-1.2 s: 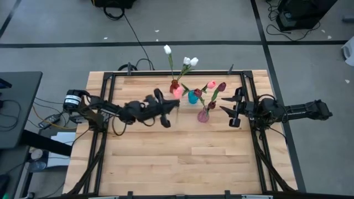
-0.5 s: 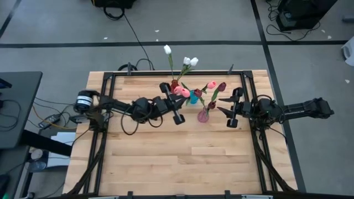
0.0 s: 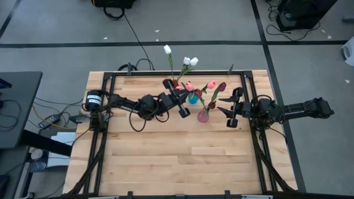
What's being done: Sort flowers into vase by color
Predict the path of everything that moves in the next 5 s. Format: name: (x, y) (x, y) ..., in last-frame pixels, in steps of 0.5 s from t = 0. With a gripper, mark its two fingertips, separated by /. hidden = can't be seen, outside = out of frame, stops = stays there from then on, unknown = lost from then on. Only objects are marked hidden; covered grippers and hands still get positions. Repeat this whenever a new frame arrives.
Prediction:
pink tulip: (188, 91) (190, 89) (192, 85) (198, 82) (202, 77) (204, 77) (206, 80) (204, 82) (209, 82) (211, 82) (212, 81)
blue vase: (193, 97) (193, 97) (195, 96) (196, 95) (198, 94) (200, 94) (200, 94) (202, 94) (210, 94) (213, 95) (213, 95)
pink tulip: (207, 87) (207, 87) (207, 87) (207, 87) (208, 86) (209, 87) (210, 86) (213, 86) (217, 85) stops
pink tulip: (183, 89) (183, 88) (184, 85) (187, 83) (191, 79) (194, 78) (195, 78) (196, 79) (200, 78) (207, 73) (216, 66)
robot's left gripper: (192, 88)/(192, 88) (193, 86)/(193, 86) (195, 84)/(195, 85) (196, 83)/(196, 83) (203, 75)/(203, 75) (205, 79)/(205, 79) (204, 81)/(204, 81) (205, 83)/(206, 83) (205, 82)/(205, 87) (201, 81)/(201, 86) (199, 81)/(200, 87)

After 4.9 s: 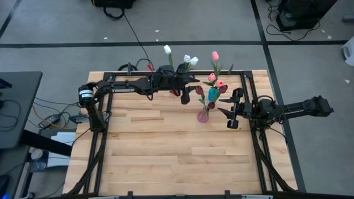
robot's left gripper: (199, 81)/(200, 86) (194, 84)/(195, 89) (175, 88)/(176, 93) (157, 98)/(158, 103) (144, 102)/(144, 106) (141, 108)/(141, 113) (142, 115)/(141, 120) (142, 114)/(141, 119) (142, 114)/(141, 119) (138, 111)/(137, 116) (138, 111)/(137, 116)
robot's right gripper: (218, 108)/(219, 100) (219, 107)/(221, 100) (222, 104)/(224, 97) (231, 102)/(232, 94) stops

